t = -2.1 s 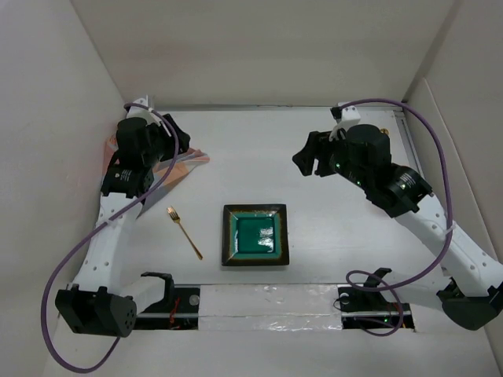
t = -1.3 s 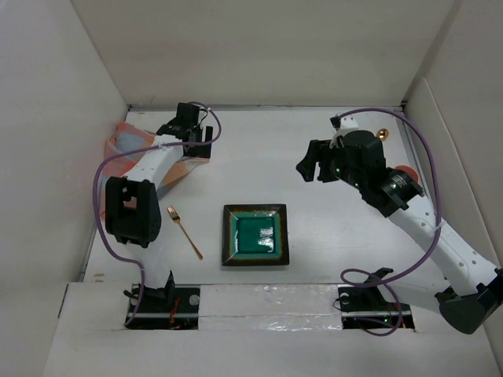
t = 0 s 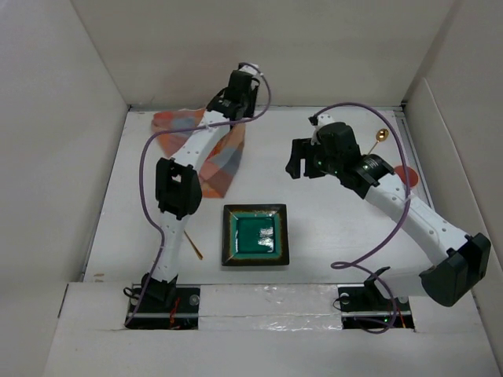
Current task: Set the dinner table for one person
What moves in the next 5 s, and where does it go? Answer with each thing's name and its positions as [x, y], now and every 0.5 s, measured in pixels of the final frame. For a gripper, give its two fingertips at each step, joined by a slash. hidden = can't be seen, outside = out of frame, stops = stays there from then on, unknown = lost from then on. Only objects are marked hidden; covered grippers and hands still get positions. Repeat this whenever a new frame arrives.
checkered cloth placemat: [204, 148] [231, 146] [231, 146] [231, 146] [231, 146] [231, 145] [233, 145] [241, 146] [244, 151] stops
robot's left gripper: [237, 108]/[248, 110] [246, 122]/[256, 121] [178, 139]/[184, 135] [178, 166]/[184, 163] [179, 172]/[185, 169] [181, 176]/[187, 173] [198, 160]/[204, 158] [233, 144]/[239, 144] [246, 146]/[253, 147] [242, 151]/[250, 151] [244, 151]/[245, 151]
robot's right gripper: [287, 167]/[306, 165] [279, 156]/[279, 156] [225, 162]/[237, 158] [218, 169]/[230, 164] [222, 163]/[231, 160] [228, 162]/[228, 162] [261, 135]/[261, 135] [290, 173]/[290, 173] [287, 179]/[287, 179] stops

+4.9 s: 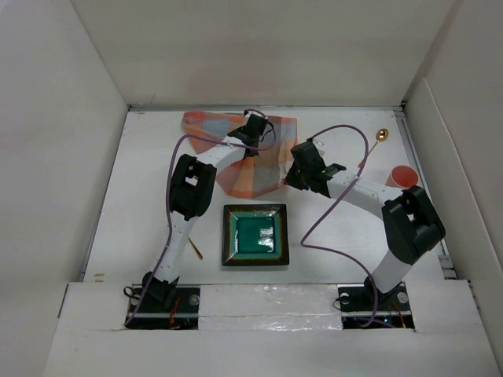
checkered cloth placemat: [244, 151] [252, 146] [244, 118] [252, 132] [255, 93] [263, 135] [265, 156] [265, 166] [265, 173] stops
robot's left gripper: [245, 151]/[246, 151] [220, 116]/[221, 116] [152, 64]/[154, 63] [190, 81]/[191, 80] [181, 83]/[183, 82] [206, 176]/[207, 175] [204, 194]/[205, 193] [202, 207]/[203, 206] [202, 219]/[203, 218] [188, 206]/[196, 200] [190, 214]/[199, 208]
robot's right gripper: [287, 180]/[287, 180] [299, 159]/[299, 159] [351, 80]/[351, 80] [327, 76]/[327, 76] [335, 77]/[335, 77] [324, 170]/[324, 170] [325, 190]/[325, 190] [327, 200]/[327, 200] [329, 210]/[329, 210] [329, 203]/[339, 208] [288, 232]/[300, 234]

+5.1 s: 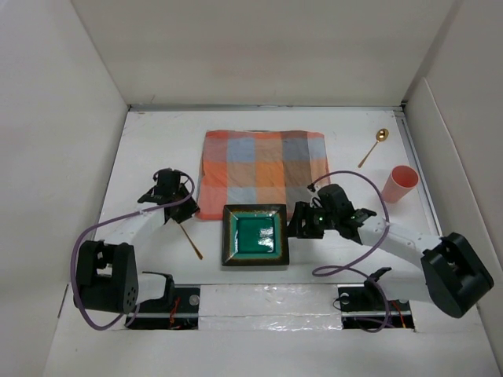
green square plate: [255, 235] [255, 235] [257, 235] [263, 220] [258, 154] [263, 165] [264, 172] stops
robot's left gripper: [191, 214]/[198, 210] [194, 216]/[196, 215] [185, 219]/[200, 210] [178, 145]/[186, 140] [196, 154]/[197, 154] [201, 156]/[202, 156] [202, 159]/[203, 158] [202, 160]/[204, 159] [203, 164]/[208, 163] [213, 174]/[218, 173] [213, 176]/[219, 175]
robot's right gripper: [283, 235]/[295, 236] [274, 239]/[282, 241] [277, 241]/[277, 241] [285, 221]/[285, 221] [280, 156]/[280, 156] [283, 168]/[283, 168] [284, 175]/[284, 175] [286, 178]/[293, 182] [354, 133]/[354, 133] [393, 151]/[404, 159] [390, 170]/[398, 176]

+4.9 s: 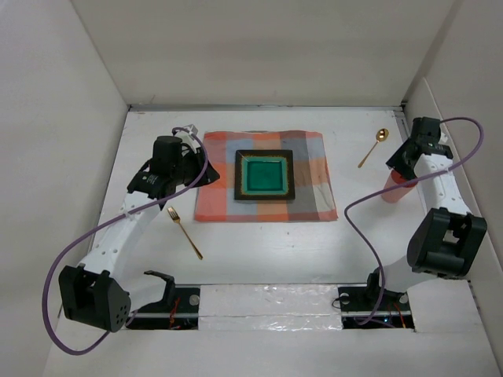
pink cup: [399, 184] [392, 174] [329, 125] [315, 134] stops
robot's left gripper: [213, 176]/[219, 175] [214, 177]/[220, 176] [215, 178]/[221, 177] [222, 155]/[229, 156] [223, 158]/[230, 159] [226, 160]/[233, 160] [230, 159]/[233, 159] [230, 163]/[234, 163] [233, 164]/[236, 165] [231, 164]/[234, 164] [228, 165]/[231, 165]
robot's right gripper: [393, 168]/[402, 175] [391, 165]/[391, 165] [326, 114]/[326, 114] [307, 125]/[307, 125] [303, 130]/[306, 129] [315, 111]/[325, 112] [376, 137]/[378, 139] [373, 144]/[379, 148] [375, 144]/[379, 147] [375, 146]/[378, 148] [374, 150]/[374, 150]

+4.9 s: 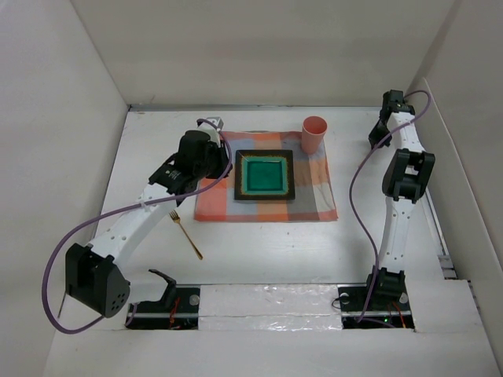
gold spoon: [374, 147] [372, 166] [335, 173] [312, 180] stops
gold fork: [184, 232] [184, 232] [184, 232] [184, 232] [184, 232] [184, 232] [184, 232] [186, 232] [186, 232] [188, 232] [186, 220]
robot's left gripper: [229, 165]/[232, 165] [229, 165]/[232, 165] [231, 162]/[240, 162] [227, 170]/[235, 169] [222, 175]/[231, 174] [212, 182]/[218, 181] [182, 234]/[190, 228] [172, 234]/[179, 227] [173, 230]/[181, 222] [179, 230]/[183, 227] [183, 224]/[184, 224]
robot's right gripper: [375, 149]/[375, 149] [374, 166]/[374, 166] [336, 159]/[336, 159] [311, 179]/[311, 179] [310, 181]/[310, 181] [309, 178]/[317, 179] [315, 180]/[317, 180] [308, 188]/[311, 188] [305, 190]/[308, 190] [303, 186]/[305, 186] [305, 180]/[307, 181]

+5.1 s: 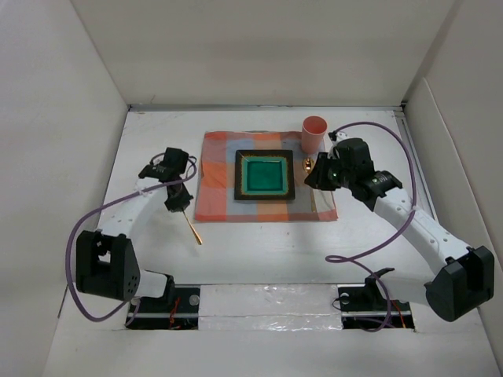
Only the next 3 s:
gold fork: [186, 216] [212, 171] [215, 179] [221, 184] stops
robot's left gripper: [181, 209]/[183, 208] [205, 157]/[207, 157] [211, 165]/[213, 165] [221, 174]/[223, 175] [222, 176]/[223, 177] [218, 175]/[228, 177] [188, 116]/[190, 116]
robot's right gripper: [305, 180]/[308, 181] [315, 177]/[315, 177] [315, 177]/[324, 179] [315, 179]/[325, 181] [315, 181]/[325, 183] [315, 180]/[325, 182] [334, 139]/[334, 139]

